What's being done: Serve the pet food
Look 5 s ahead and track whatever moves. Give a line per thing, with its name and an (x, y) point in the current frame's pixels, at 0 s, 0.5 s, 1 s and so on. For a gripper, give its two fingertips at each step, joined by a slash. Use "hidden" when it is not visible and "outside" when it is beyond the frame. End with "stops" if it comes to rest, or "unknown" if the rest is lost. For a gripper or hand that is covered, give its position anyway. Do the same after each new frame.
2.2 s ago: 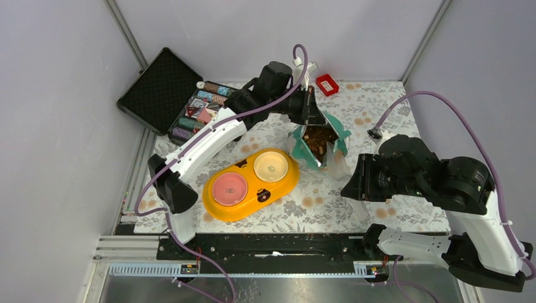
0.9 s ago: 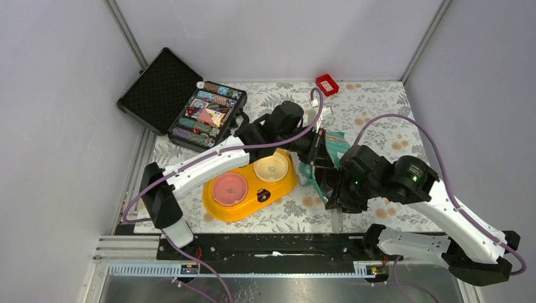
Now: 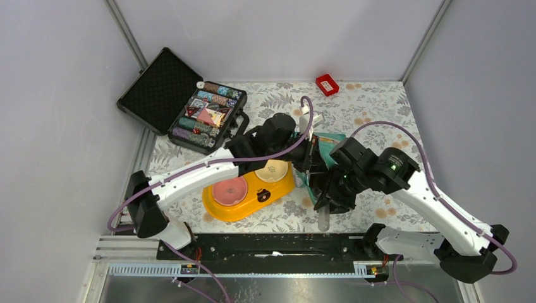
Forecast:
clear plastic scoop: (324, 194) (325, 186) (325, 187) (324, 189) (321, 189) (320, 189) (323, 186) (324, 182) (323, 181) (320, 186) (317, 187)
robot's left gripper: (329, 170)/(329, 170) (327, 166)/(327, 166) (327, 167)/(328, 167) (328, 166)/(328, 167) (327, 166)/(327, 166) (325, 166)/(325, 166) (326, 164)/(326, 165) (328, 158)/(328, 159) (328, 158)/(328, 159) (327, 160)/(327, 160) (324, 165)/(325, 165)
robot's right gripper: (316, 208)/(323, 211) (321, 201)/(329, 203) (324, 202)/(331, 204) (317, 202)/(326, 205) (314, 201)/(323, 205) (311, 202)/(321, 206) (318, 201)/(325, 202) (326, 194)/(333, 194) (323, 199)/(330, 199) (316, 201)/(323, 202) (313, 205)/(319, 209)

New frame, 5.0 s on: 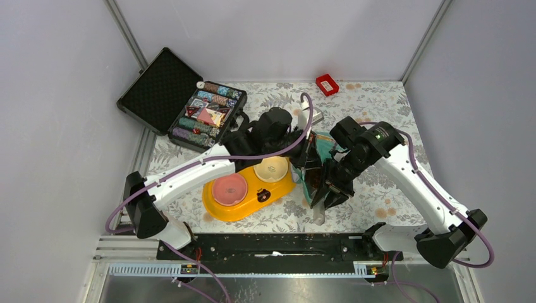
teal pet food bag: (317, 163) (315, 162) (316, 158) (317, 155) (322, 152) (323, 151) (325, 151) (323, 150) (317, 148) stops
clear plastic scoop: (317, 187) (314, 181) (316, 176) (320, 172) (327, 168) (332, 167) (337, 168) (340, 166) (337, 162) stops
robot's left gripper: (325, 165)/(325, 165) (319, 161)/(320, 161) (323, 157)/(323, 157) (324, 156)/(324, 156) (331, 156)/(331, 156) (332, 153)/(332, 154) (335, 150)/(335, 150) (336, 145)/(337, 145) (333, 136)/(333, 136) stops
robot's right gripper: (313, 206)/(320, 209) (309, 199)/(315, 203) (316, 194)/(322, 197) (321, 189)/(327, 191) (327, 184)/(333, 185) (330, 178)/(336, 178) (336, 175)/(342, 175) (341, 170)/(347, 169) (344, 178)/(350, 176) stops

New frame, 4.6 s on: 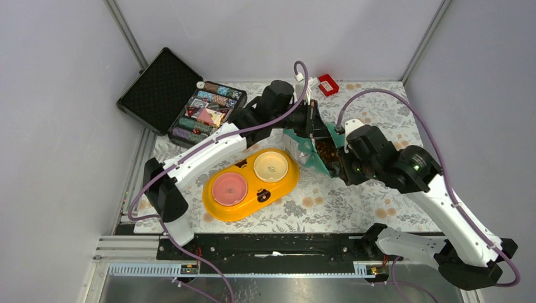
teal pet food bag: (315, 146) (315, 145) (314, 142) (314, 142) (314, 142) (314, 141) (314, 141) (314, 136) (313, 132) (312, 127) (312, 124)
clear plastic scoop: (335, 159) (337, 160) (333, 157) (330, 156) (331, 157) (333, 157) (333, 157) (326, 156) (318, 155) (311, 154) (296, 166)
robot's left gripper: (331, 134)/(332, 134) (331, 133)/(332, 133) (325, 127)/(325, 127) (325, 127)/(325, 127) (327, 128)/(327, 128) (326, 123)/(326, 123) (325, 122)/(325, 122) (324, 120)/(325, 120) (324, 119)/(324, 119) (323, 105)/(323, 105) (319, 97)/(320, 97)
robot's right gripper: (342, 174)/(348, 172) (345, 177)/(352, 174) (346, 175)/(352, 172) (343, 169)/(349, 165) (342, 165)/(348, 161) (347, 171)/(352, 167) (349, 171)/(354, 166) (349, 169)/(354, 164) (347, 166)/(353, 161) (331, 166)/(336, 160) (314, 178)/(319, 172)

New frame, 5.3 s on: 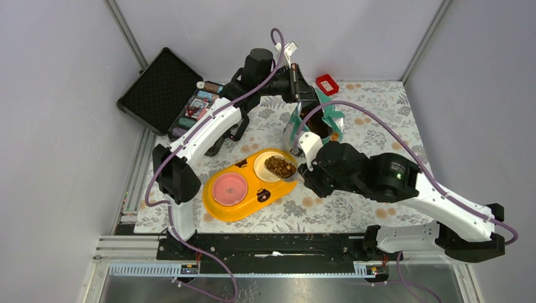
teal pet food bag: (313, 124) (312, 124) (303, 123) (300, 123) stops
clear plastic scoop: (290, 171) (269, 177) (253, 181) (248, 186) (239, 189) (236, 190) stops
robot's left gripper: (319, 97)/(319, 96) (316, 97)/(316, 96) (304, 96)/(304, 95) (300, 95)/(300, 95) stops
robot's right gripper: (306, 182)/(310, 176) (283, 187)/(287, 181) (267, 189)/(271, 183) (262, 194)/(265, 188) (260, 197)/(262, 191) (262, 193)/(264, 187) (261, 195)/(262, 188) (261, 194)/(262, 188) (259, 193)/(260, 187) (260, 195)/(261, 189) (262, 197)/(262, 191)

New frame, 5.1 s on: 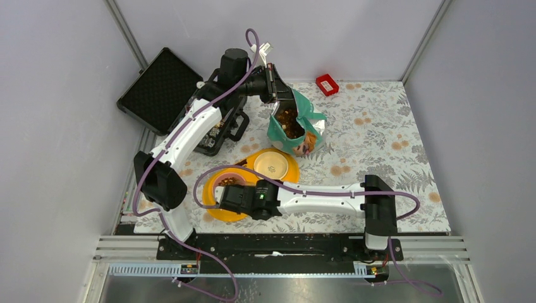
teal pet food bag: (296, 124) (296, 124) (296, 124) (296, 124) (296, 124) (299, 127) (305, 135) (307, 145) (310, 153) stops
clear plastic scoop: (234, 190) (234, 189) (234, 189) (232, 188) (271, 180) (306, 162) (314, 153) (313, 164) (310, 176) (308, 185) (307, 181)
robot's left gripper: (296, 96)/(297, 96) (296, 96)/(297, 96) (296, 96)/(297, 96) (297, 96)/(297, 96) (297, 95)/(297, 95) (299, 98)/(299, 98) (313, 115)/(313, 115) (314, 133)/(314, 133) (319, 153)/(319, 153) (318, 155)/(318, 155) (316, 157)/(316, 157)
robot's right gripper: (263, 197)/(263, 190) (264, 195)/(264, 188) (265, 194)/(265, 188) (262, 190)/(263, 184) (293, 193)/(296, 186) (331, 181)/(337, 175) (327, 173)/(333, 169) (325, 185)/(332, 182) (313, 190)/(320, 190) (306, 197)/(312, 199) (303, 192)/(309, 196)

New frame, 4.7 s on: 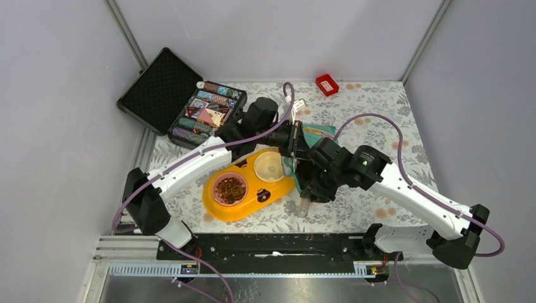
teal pet food bag: (309, 157) (309, 156) (309, 156) (309, 155) (307, 152) (307, 149) (306, 148) stops
clear plastic scoop: (307, 182) (307, 179) (306, 174) (307, 171) (308, 167) (310, 165) (313, 165) (316, 165) (320, 163) (323, 162) (325, 162)
robot's left gripper: (316, 158)/(316, 158) (316, 158)/(317, 158) (316, 158)/(316, 158) (315, 157)/(316, 157) (314, 155)/(314, 155) (315, 155)/(316, 155) (316, 151)/(316, 151) (318, 149)/(318, 149) (317, 141)/(317, 141) (317, 134)/(317, 134) (319, 132)/(319, 132)
robot's right gripper: (303, 195)/(309, 198) (305, 192)/(311, 195) (306, 184)/(311, 188) (306, 181)/(312, 185) (309, 177)/(315, 180) (313, 175)/(318, 176) (312, 169)/(318, 169) (317, 170)/(323, 169) (325, 171)/(331, 169) (334, 178)/(339, 175) (338, 179)/(344, 176)

